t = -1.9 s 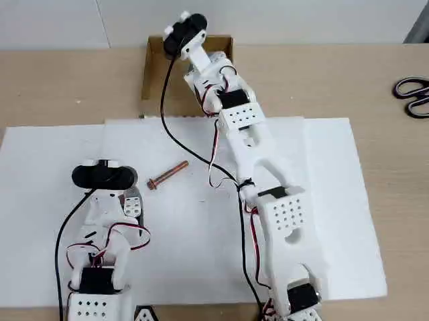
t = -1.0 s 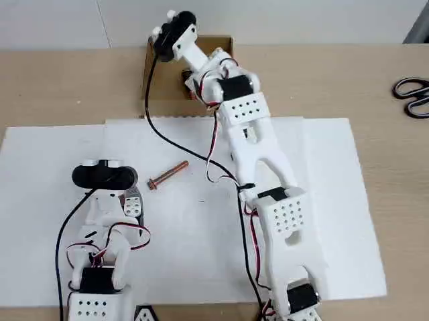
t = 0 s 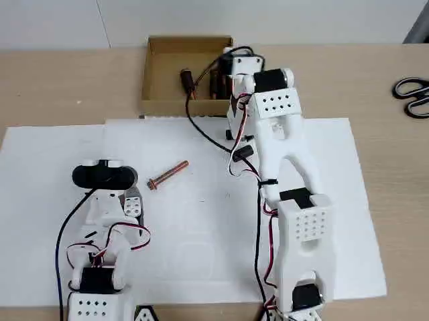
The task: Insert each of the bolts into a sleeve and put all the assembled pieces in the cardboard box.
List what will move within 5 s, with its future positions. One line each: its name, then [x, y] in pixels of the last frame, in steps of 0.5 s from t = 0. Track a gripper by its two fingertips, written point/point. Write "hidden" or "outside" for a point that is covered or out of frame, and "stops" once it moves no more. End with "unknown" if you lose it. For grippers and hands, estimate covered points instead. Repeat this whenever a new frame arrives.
black sleeve: [242, 153] [242, 153] [242, 153] [242, 153] [243, 153] [243, 154] [245, 150] [248, 143] [255, 148] [280, 201] hidden
left gripper: [123, 175]/[130, 175] [123, 175]/[130, 175] [123, 175]/[130, 175] [123, 175]/[130, 175] [123, 175]/[130, 175] [123, 175]/[130, 175] [122, 174]/[129, 174] [121, 173]/[128, 173] [119, 168]/[128, 168] [120, 148]/[129, 148] [126, 149]/[136, 152]
right gripper: [233, 130]/[253, 123] [232, 132]/[252, 124] [224, 132]/[247, 134] [223, 130]/[246, 145] [229, 137]/[246, 151] [235, 144]/[246, 157] [240, 143]/[248, 155] [243, 137]/[251, 147] [251, 142]/[259, 152] [278, 195]/[285, 206] [284, 211]/[292, 221]

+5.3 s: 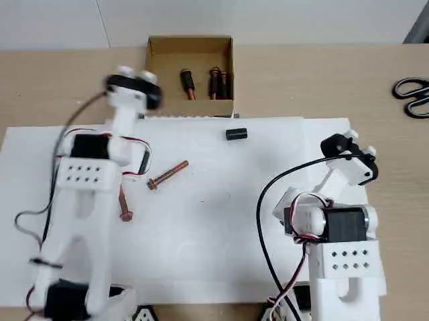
copper bolt: [168, 175] [168, 175] [168, 175] [168, 168] [165, 143] [157, 144] [151, 146] [150, 152] [148, 159] stops
left gripper: [131, 153]/[141, 158] [145, 153]/[160, 169] [158, 163]/[170, 178] [165, 165]/[170, 172] [162, 141]/[167, 145] [156, 144]/[159, 143] [151, 147]/[152, 142] [146, 149]/[151, 151] [141, 151]/[149, 160] [139, 151]/[145, 165] [140, 151]/[142, 165]

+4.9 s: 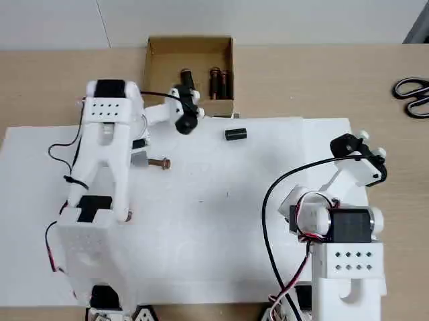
copper bolt: [147, 161] hidden hidden hidden [178, 124] [170, 127] [167, 144] [173, 165] [183, 180] [186, 185] [192, 198]
black sleeve: hidden hidden hidden hidden [276, 198] [276, 205] [237, 204] [217, 206] [209, 210] [206, 209] [206, 209]
left gripper: [139, 151]/[141, 166] [145, 149]/[147, 161] [152, 146]/[154, 156] [158, 138]/[160, 145] [168, 126]/[176, 131] [163, 120]/[176, 124] [157, 133]/[170, 132] [160, 153]/[175, 149] [169, 169]/[185, 164] [171, 173]/[187, 169] [179, 187]/[195, 184]
right gripper: [291, 213]/[299, 223] [291, 213]/[299, 223] [291, 213]/[299, 223] [287, 208]/[296, 218] [273, 202]/[287, 206] [268, 209]/[284, 207] [231, 211]/[245, 204] [212, 214]/[225, 204] [205, 218]/[218, 207] [202, 218]/[215, 205] [201, 219]/[215, 205]

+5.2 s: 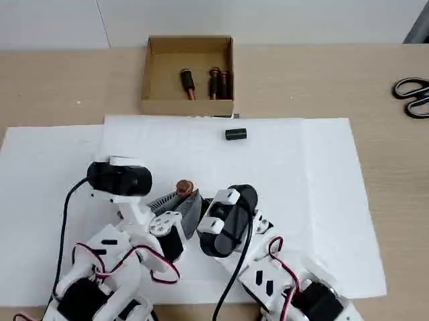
copper bolt: [195, 203] [202, 206] [212, 192] [227, 153] [241, 114] [217, 87] [201, 75] [194, 86] stops
black sleeve: [206, 209] [205, 207] [211, 189] [225, 150] [240, 110] hidden hidden [194, 83] stops
copper bolt with black sleeve: [188, 84] [188, 84] [188, 84] [188, 84] [188, 84] [188, 84] [187, 84] [183, 85] [174, 86] [161, 90] [160, 91]
left gripper: [182, 193]/[198, 190] [181, 196]/[207, 206] [176, 195]/[204, 209] [167, 186]/[184, 194] [158, 178]/[165, 179] [157, 178]/[164, 179] [155, 178]/[163, 179] stops
right gripper: [201, 219]/[214, 205] [202, 217]/[214, 204] [207, 200]/[220, 188] [219, 159]/[234, 150] [231, 118]/[247, 112] [212, 91]/[226, 85] [200, 76]/[215, 68] [200, 80]/[223, 67] [212, 106]/[231, 91] [231, 118]/[244, 102] [234, 134]/[241, 114]

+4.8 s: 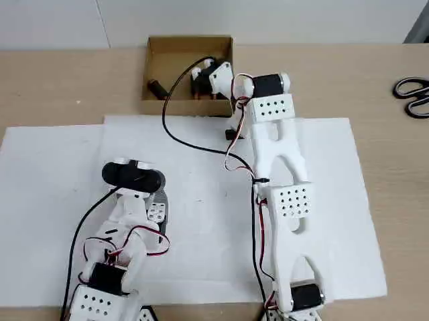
black sleeve: [236, 134] [236, 136] [230, 136] [223, 136] hidden hidden hidden [233, 167] stops
white paper sheet: [203, 198] [203, 198] [199, 200] [195, 201] [194, 201] [194, 201] [195, 201] stops
right gripper: [234, 130]/[242, 110] [235, 140]/[241, 120] [228, 141]/[234, 125] [222, 142]/[227, 129] [212, 124]/[219, 113] [227, 131]/[237, 123] [228, 151]/[236, 140] [229, 172]/[235, 157] [233, 172]/[234, 152] [237, 172]/[233, 147] [237, 170]/[231, 143]

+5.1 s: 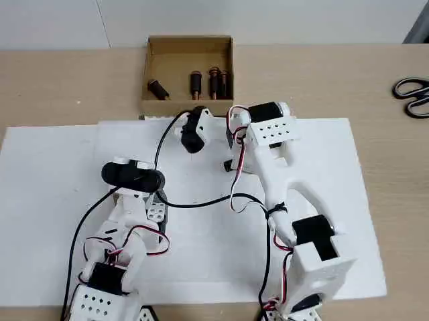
right gripper: [237, 170]/[231, 142] [237, 173]/[227, 150] [234, 170]/[224, 147] [227, 168]/[218, 144] [229, 170]/[214, 146] [232, 175]/[213, 151] [230, 177]/[213, 153] [219, 177]/[202, 156] [217, 177]/[202, 160] [217, 177]/[203, 159] [215, 154]/[209, 140]

